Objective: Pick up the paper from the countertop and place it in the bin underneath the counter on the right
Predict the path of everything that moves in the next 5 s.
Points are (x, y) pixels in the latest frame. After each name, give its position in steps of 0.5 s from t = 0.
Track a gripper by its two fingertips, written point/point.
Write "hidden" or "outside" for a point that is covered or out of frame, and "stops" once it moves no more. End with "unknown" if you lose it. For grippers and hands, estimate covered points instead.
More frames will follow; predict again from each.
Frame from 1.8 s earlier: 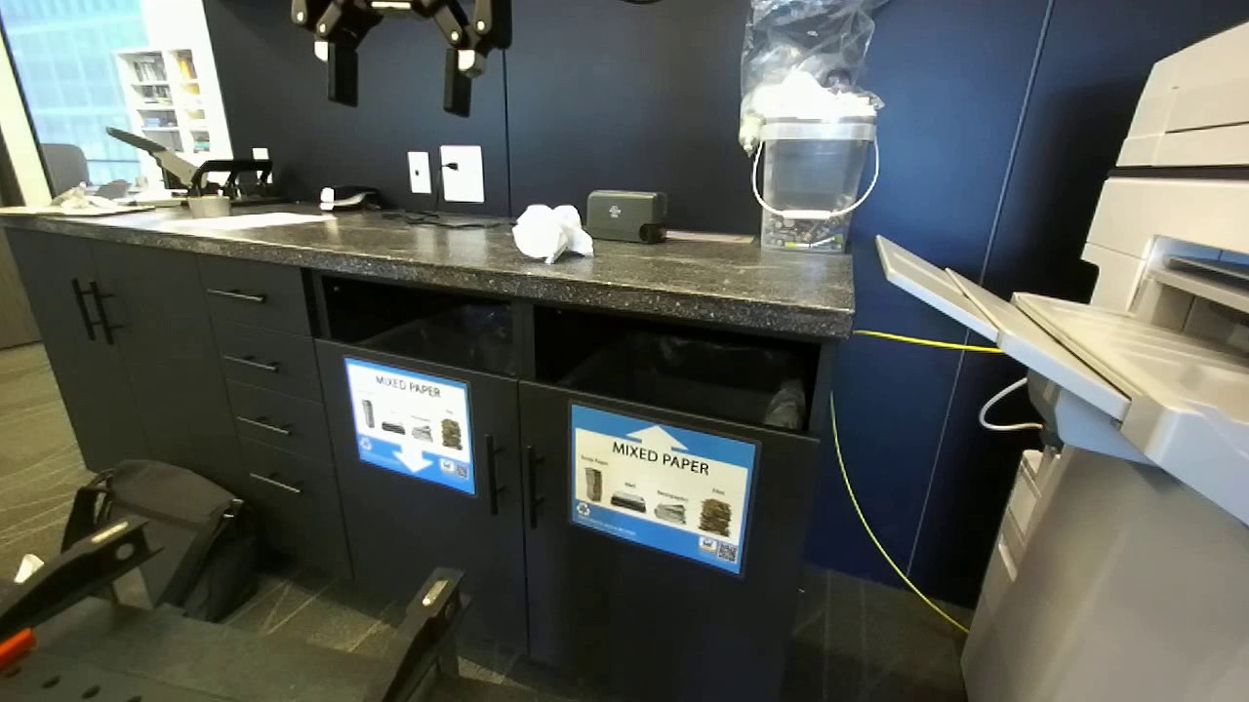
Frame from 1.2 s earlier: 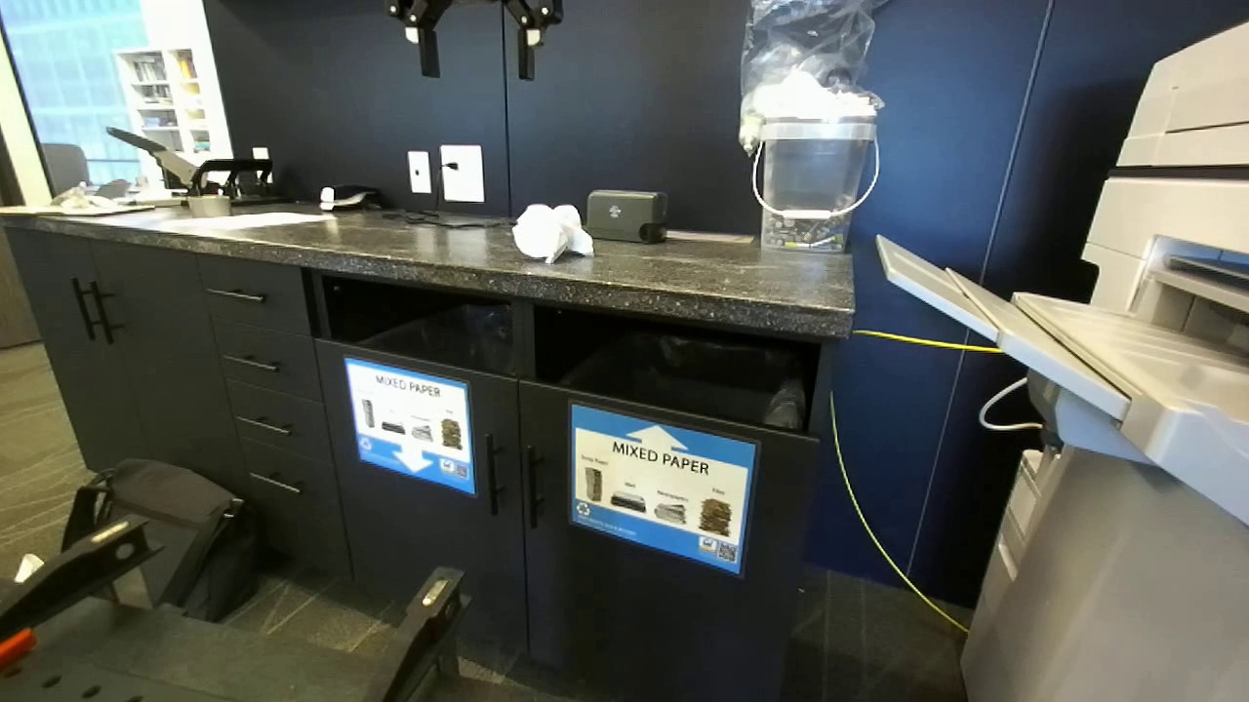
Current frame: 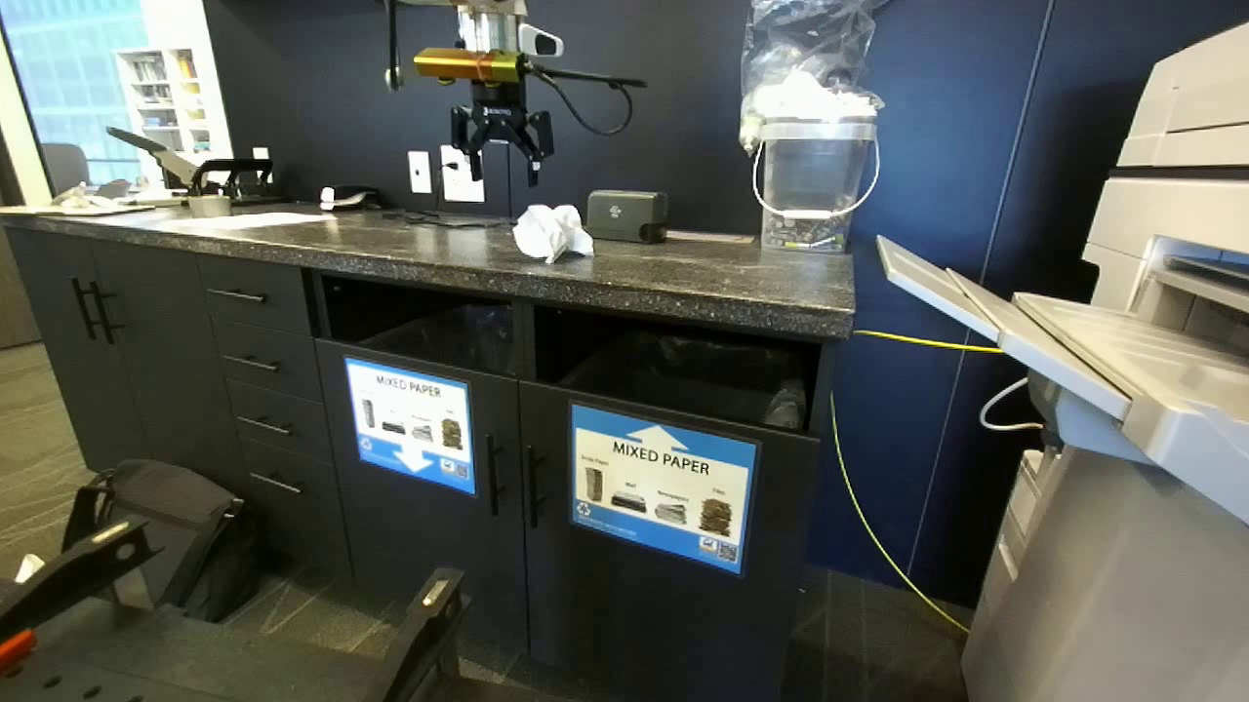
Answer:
crumpled white paper: (552, 234) (552, 234) (549, 234) (544, 234) (541, 233) (523, 231) (494, 229) (464, 226) (428, 262) (412, 318) (417, 377)
gripper: (532, 188)/(480, 183) (556, 222)/(512, 218) (562, 233)/(521, 230) (552, 243)/(533, 242) (548, 244)/(542, 243) (531, 237)/(525, 237) (510, 213)/(503, 213) (476, 238)/(468, 238) (435, 279)/(427, 278) (422, 334)/(413, 334) (437, 393)/(427, 394)

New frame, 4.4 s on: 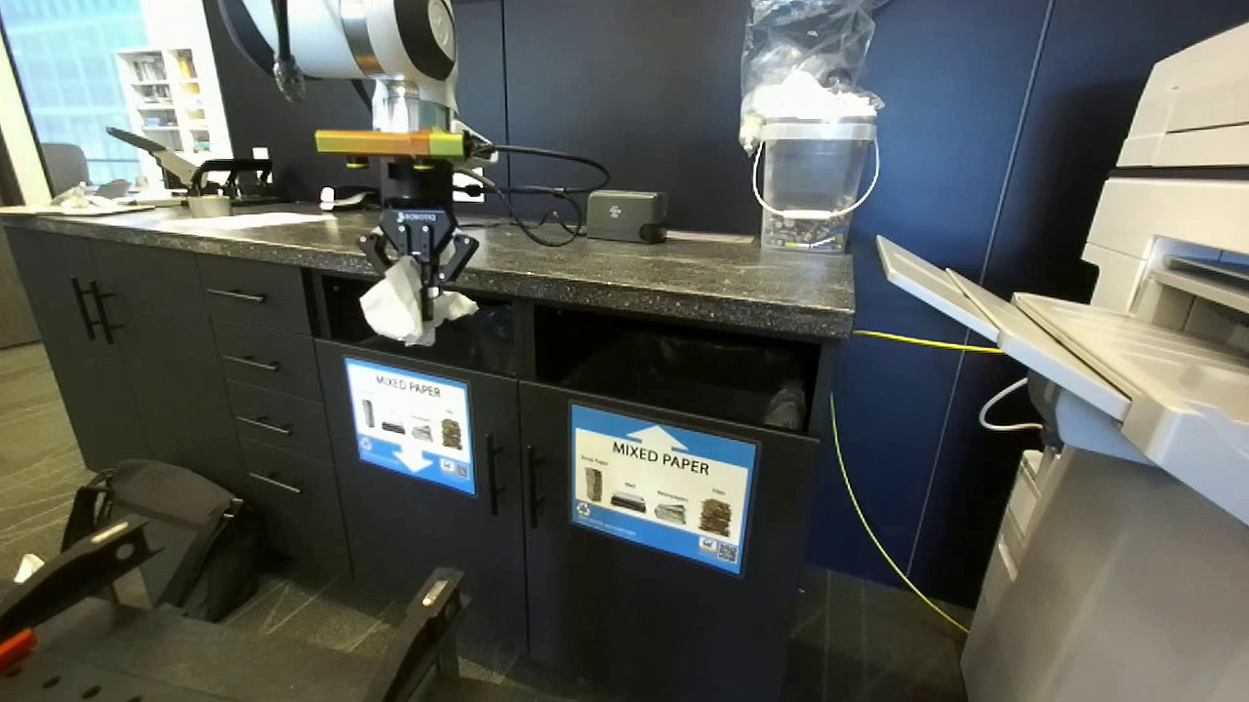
crumpled white paper: (412, 304) (414, 372) (438, 378) (465, 381) (502, 384) (561, 388) (594, 382) (617, 364) (648, 361) hidden hidden
gripper: (425, 321)/(417, 321) (426, 385)/(417, 385) (518, 358)/(509, 360) (513, 356)/(505, 356) (507, 391)/(501, 389) (565, 411)/(558, 411) (612, 403)/(606, 403) (638, 378)/(632, 379) (665, 359)/(659, 361) stops

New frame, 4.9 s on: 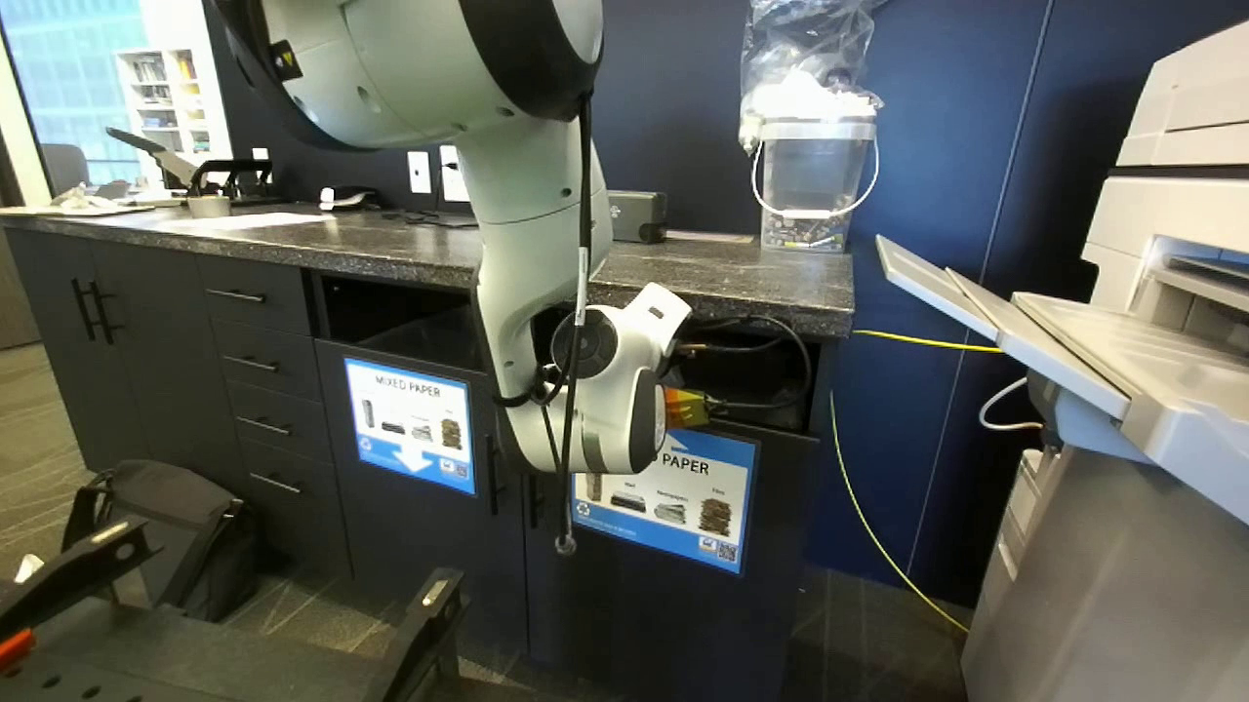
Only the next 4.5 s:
gripper: (673, 360)/(667, 361) (679, 363)/(657, 367) (691, 365)/(641, 372) (684, 375)/(633, 381) (671, 381)/(618, 386) (665, 354)/(612, 363) (661, 348)/(604, 358) (646, 360)/(581, 369) (613, 368)/(537, 374) (615, 355)/(531, 360)

